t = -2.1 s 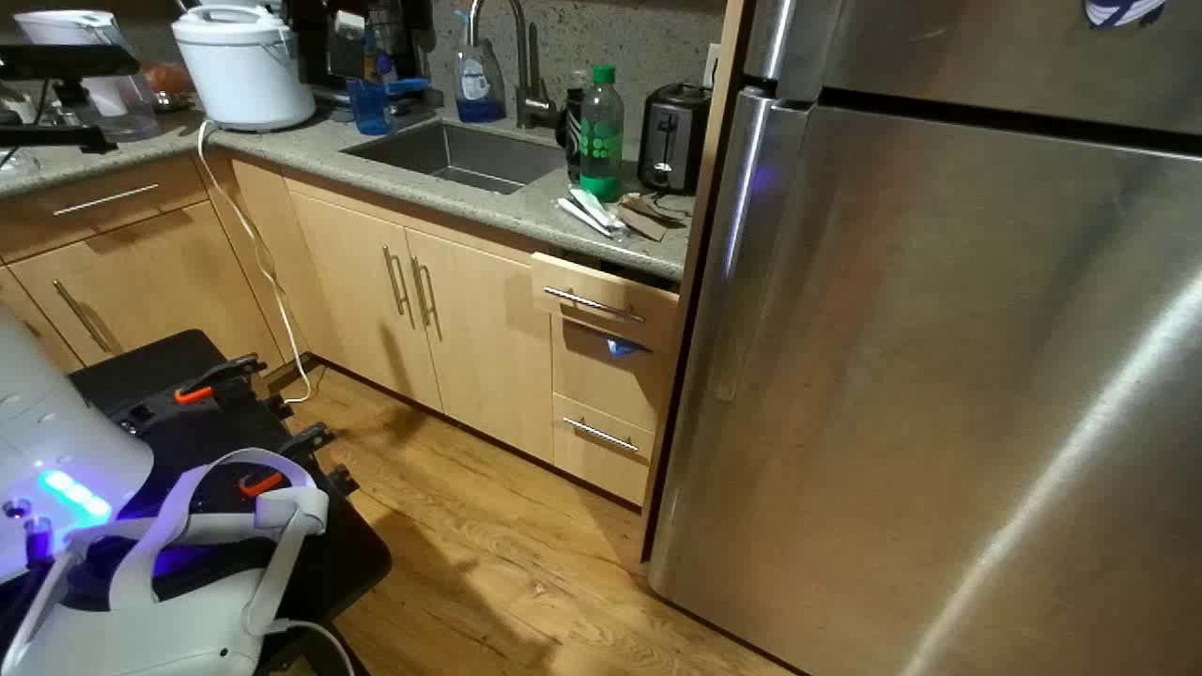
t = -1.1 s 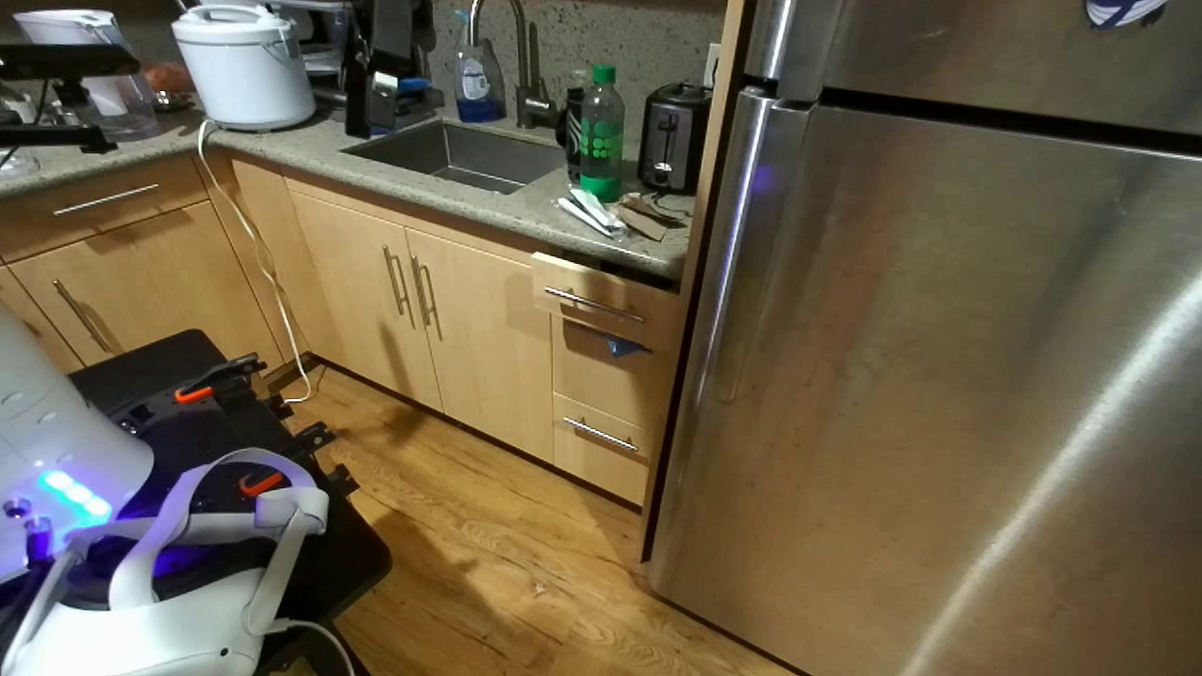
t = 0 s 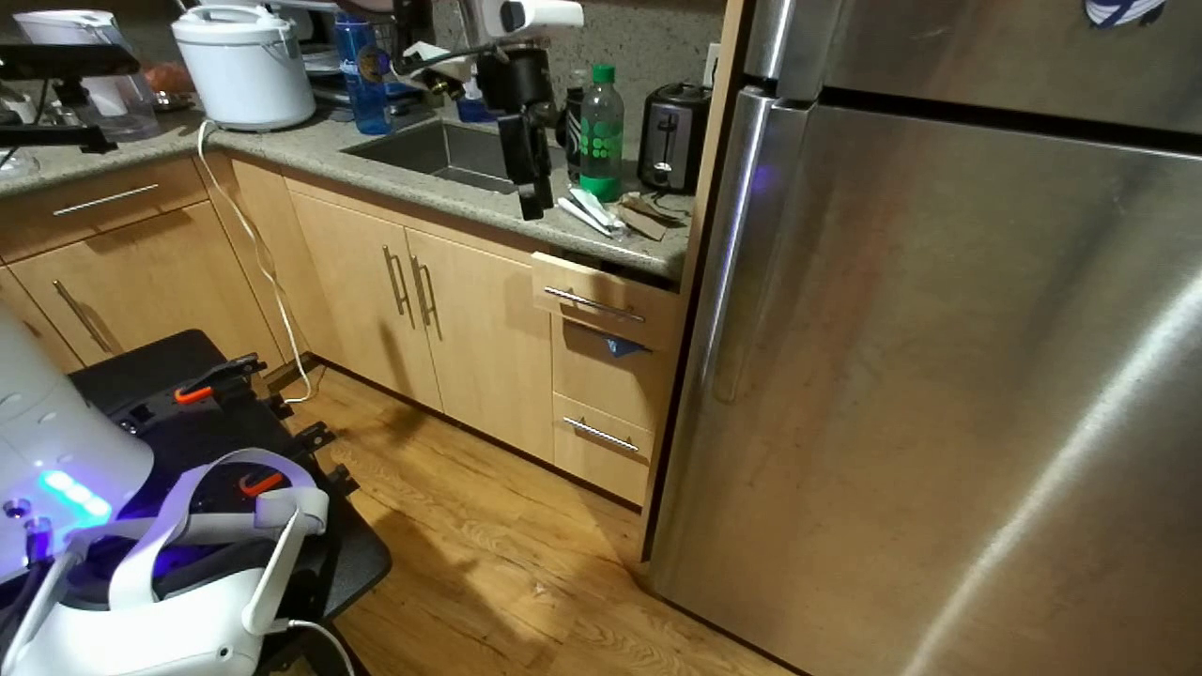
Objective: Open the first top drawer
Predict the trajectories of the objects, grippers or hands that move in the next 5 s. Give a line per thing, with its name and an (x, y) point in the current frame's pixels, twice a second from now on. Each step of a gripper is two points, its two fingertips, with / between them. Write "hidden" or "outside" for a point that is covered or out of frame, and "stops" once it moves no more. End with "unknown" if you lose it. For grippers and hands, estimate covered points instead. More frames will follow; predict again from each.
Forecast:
gripper: (539, 218)/(546, 207) (536, 217)/(548, 206) (503, 225)/(535, 205) (518, 268)/(557, 248) (525, 274)/(563, 252) (528, 278)/(566, 254) (552, 284)/(585, 256) (560, 282)/(590, 254) stops

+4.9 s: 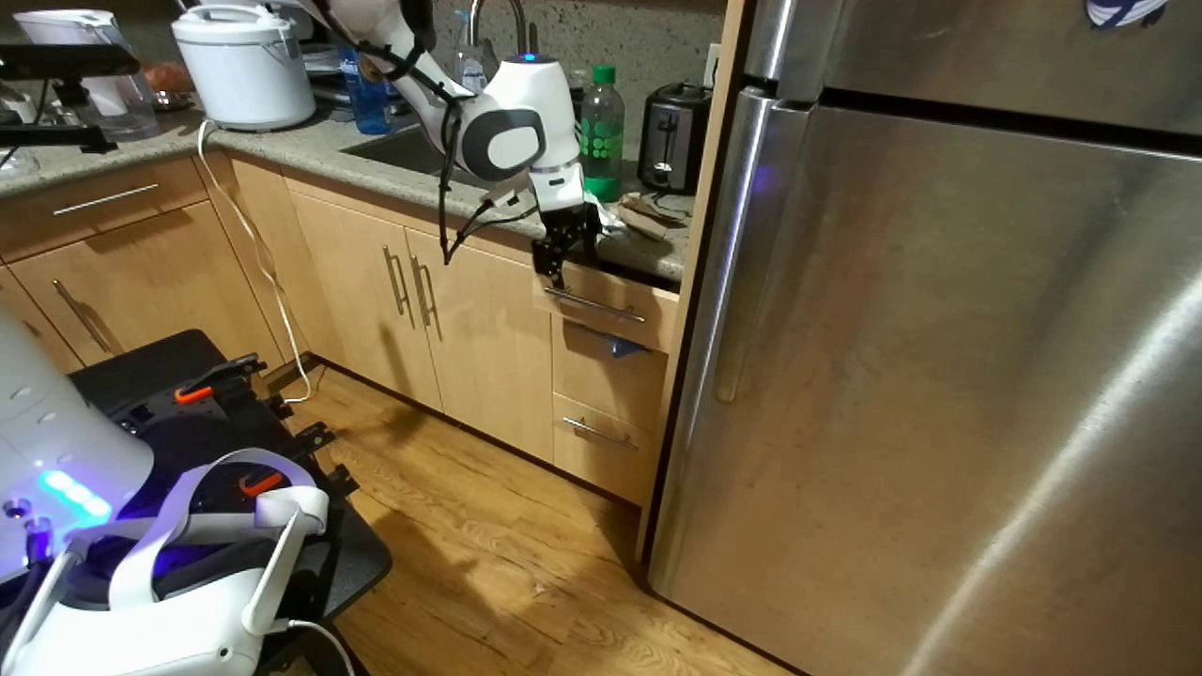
gripper: (562, 286)/(590, 259) (564, 288)/(592, 261) (564, 297)/(592, 270) (567, 296)/(595, 269) (571, 296)/(599, 269) (576, 290)/(603, 263) (576, 290)/(603, 263) (575, 294)/(602, 268) (573, 298)/(602, 272) (582, 297)/(597, 283) (586, 296)/(594, 288)

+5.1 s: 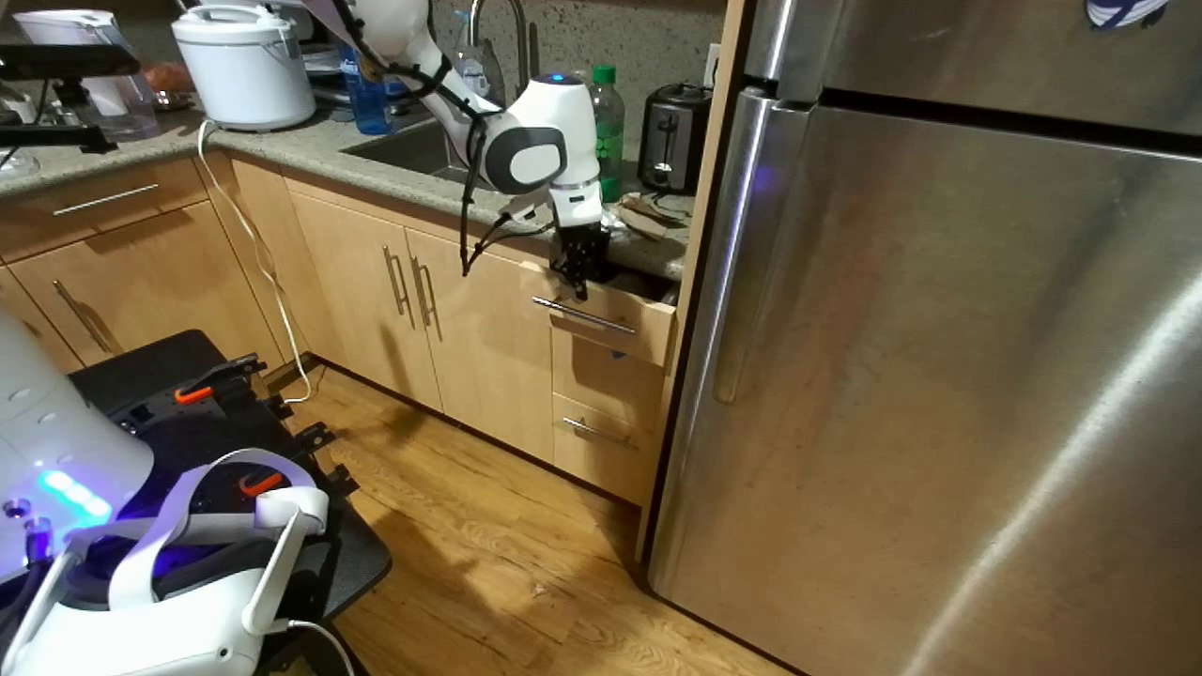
light wooden drawer with metal handle: (599, 310) (592, 318) (585, 325) (579, 332) stops
gripper: (584, 297)/(593, 289) (557, 312)/(565, 305) (540, 323)/(550, 317) (527, 329)/(537, 323) (517, 331)/(534, 321) (505, 324)/(539, 307) (528, 294)/(563, 273) (542, 265)/(574, 247) (543, 284)/(576, 267) stops

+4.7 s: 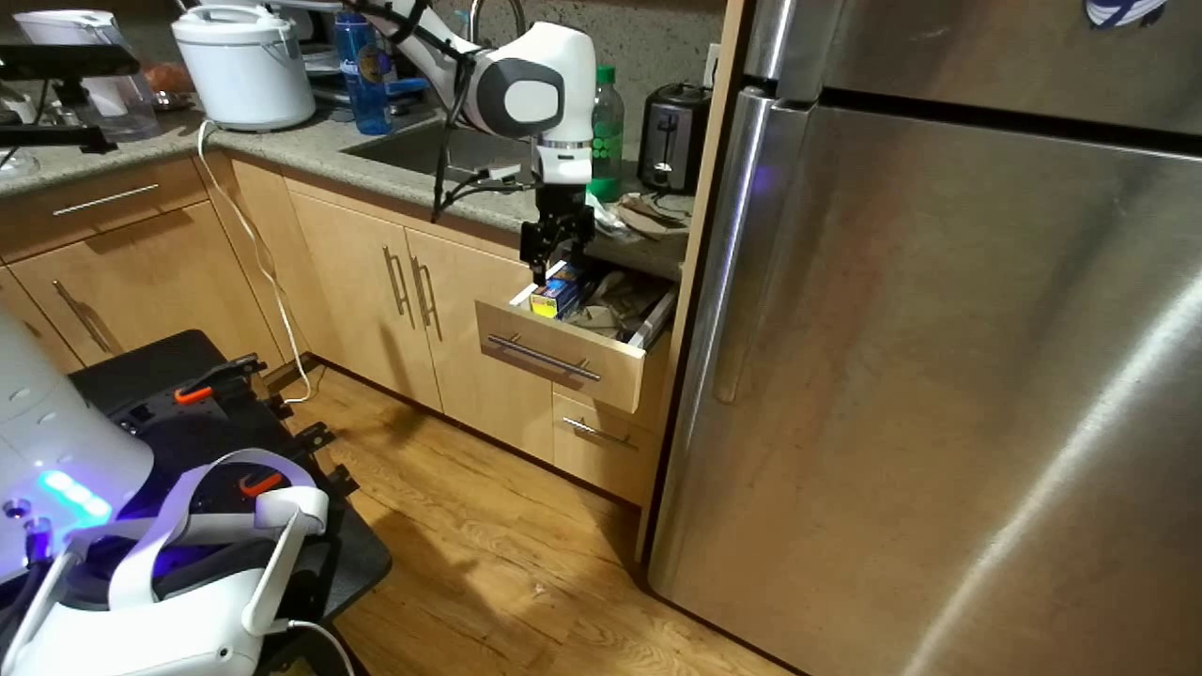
light wooden drawer with metal handle: (579, 334) (579, 334) (579, 334) (579, 334) (579, 334) (577, 336) (573, 339) (569, 343) (564, 347) (560, 351) (554, 357)
gripper: (543, 284)/(576, 267) (543, 289)/(576, 272) (534, 312)/(567, 296) (522, 338)/(554, 324) (533, 344)/(549, 336) (530, 346)/(546, 338) (523, 353)/(540, 344) (514, 362)/(532, 352) (504, 372)/(523, 362) (498, 378)/(518, 367) (475, 387)/(518, 368)

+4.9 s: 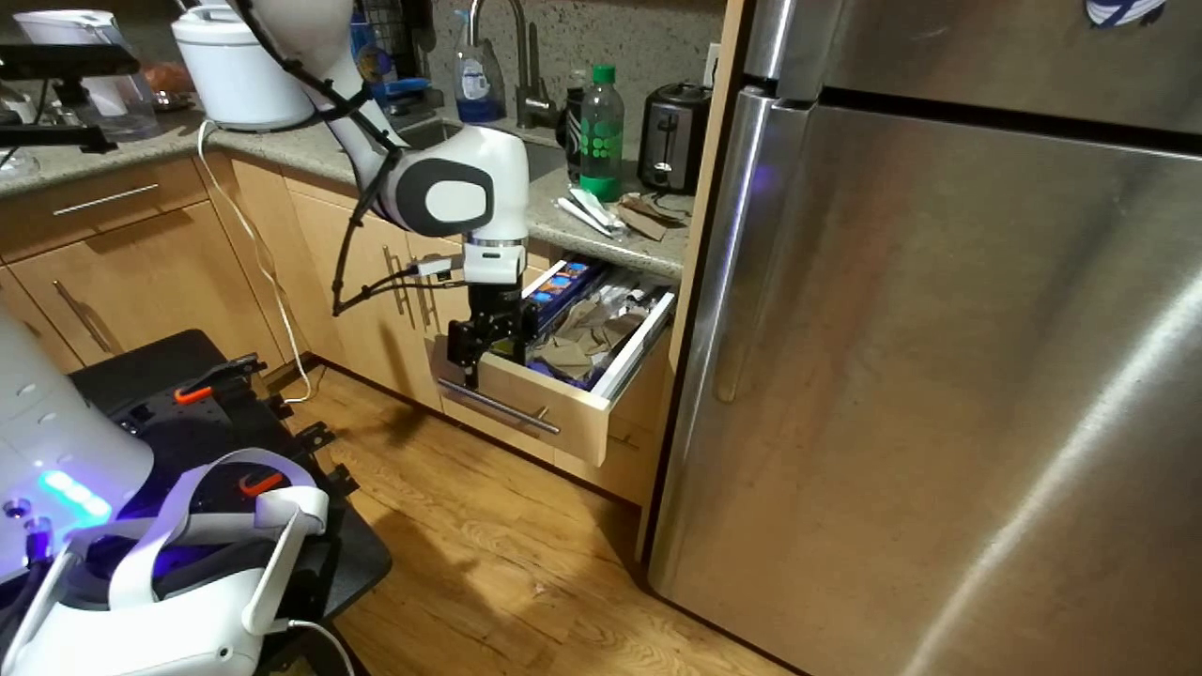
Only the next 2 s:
gripper: (476, 386)/(518, 367) (466, 390)/(512, 371) (448, 384)/(497, 358) (437, 371)/(491, 337) (435, 344)/(490, 308)

